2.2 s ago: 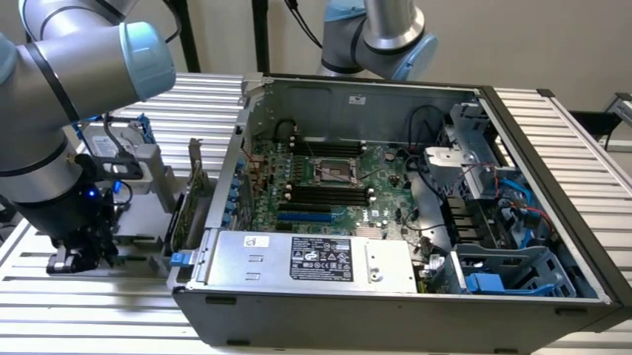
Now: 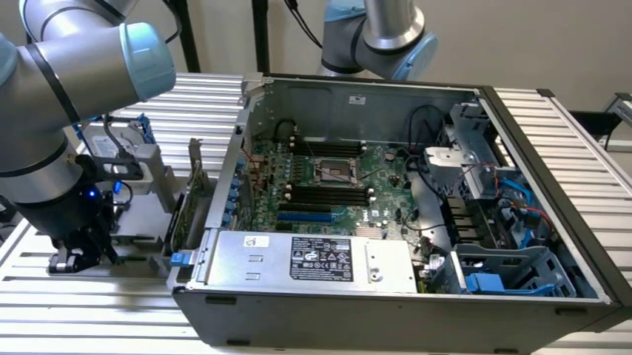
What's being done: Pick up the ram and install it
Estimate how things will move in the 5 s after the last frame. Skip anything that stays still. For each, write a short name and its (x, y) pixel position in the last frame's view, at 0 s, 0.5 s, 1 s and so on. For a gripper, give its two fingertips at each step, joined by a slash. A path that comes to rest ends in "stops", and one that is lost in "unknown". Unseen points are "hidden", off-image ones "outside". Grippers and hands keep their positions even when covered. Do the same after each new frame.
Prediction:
green RAM stick: (103, 259) (99, 256) (96, 252) (92, 248) (88, 244) (83, 239) (78, 230) (73, 220) (70, 209) (71, 198) (74, 185)
gripper: (108, 260)/(108, 262) (108, 260)/(108, 262) (108, 259)/(107, 261) (105, 256)/(104, 258) (99, 248)/(98, 250) (92, 240)/(92, 242) (87, 230)/(86, 232) (82, 220)/(81, 222) (80, 209)/(79, 211) (81, 197)/(80, 200) (86, 184)/(85, 187)

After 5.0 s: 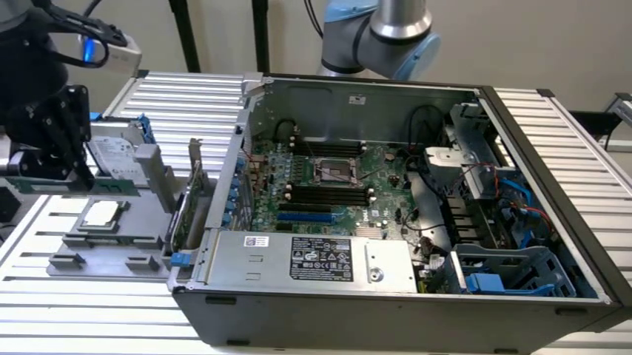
green RAM stick: (74, 185) (84, 172) (97, 159) (113, 149) (135, 144) (157, 141) (180, 140) (204, 139) (227, 138) (247, 136) (263, 134)
gripper: (86, 184)/(85, 187) (95, 170)/(94, 173) (110, 156)/(108, 158) (128, 146)/(127, 148) (149, 140)/(148, 142) (172, 137)/(172, 140) (196, 136)/(195, 138) (219, 136)/(219, 138) (242, 135)/(242, 137) (262, 134)/(262, 136) (277, 131)/(277, 133)

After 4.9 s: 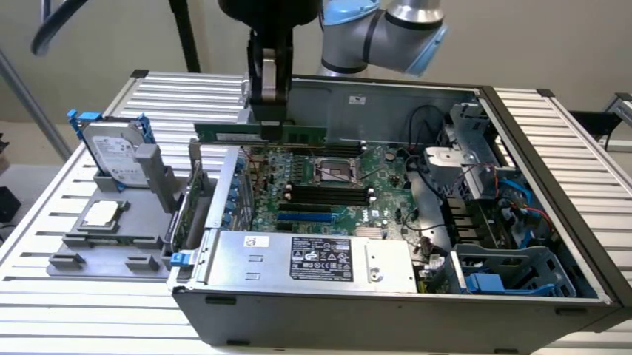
green RAM stick: (261, 134) (274, 131) (288, 128) (303, 125) (317, 122) (326, 121) (331, 122) (337, 123) stops
gripper: (275, 132)/(275, 134) (287, 128)/(287, 130) (299, 124)/(299, 126) (314, 120)/(314, 122) (327, 117)/(327, 119) (339, 119)/(339, 121) (346, 122)/(346, 124) stops

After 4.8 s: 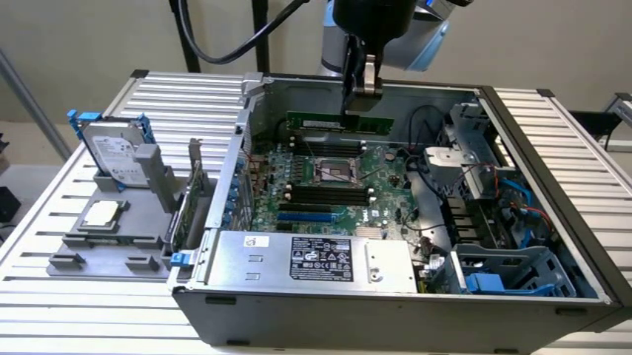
green RAM stick: (340, 123) (340, 123) (339, 123) (337, 123) (336, 123) (335, 123) (334, 127) (334, 132) (333, 138) (332, 143) (331, 147)
gripper: (348, 121)/(348, 122) (348, 121)/(348, 122) (347, 121)/(347, 123) (345, 121)/(345, 122) (343, 120)/(343, 121) (342, 121)/(342, 122) (341, 125)/(341, 127) (340, 131)/(340, 132) (339, 136)/(340, 137) (339, 141)/(339, 142) (338, 145)/(338, 147)

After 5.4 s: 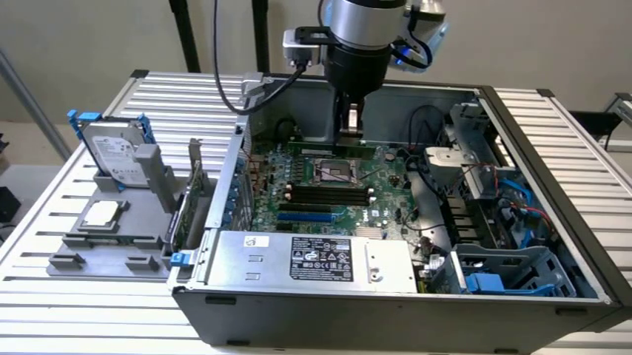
green RAM stick: (331, 151) (331, 156) (331, 161) (331, 166) (331, 172) (332, 177) (332, 180) (332, 184) (331, 187) stops
gripper: (337, 149)/(338, 151) (337, 154)/(337, 156) (337, 161)/(337, 162) (337, 166)/(337, 167) (338, 170)/(338, 171) (338, 174)/(338, 175) (338, 178)/(338, 179) (337, 182)/(337, 183) (337, 185)/(337, 187) stops

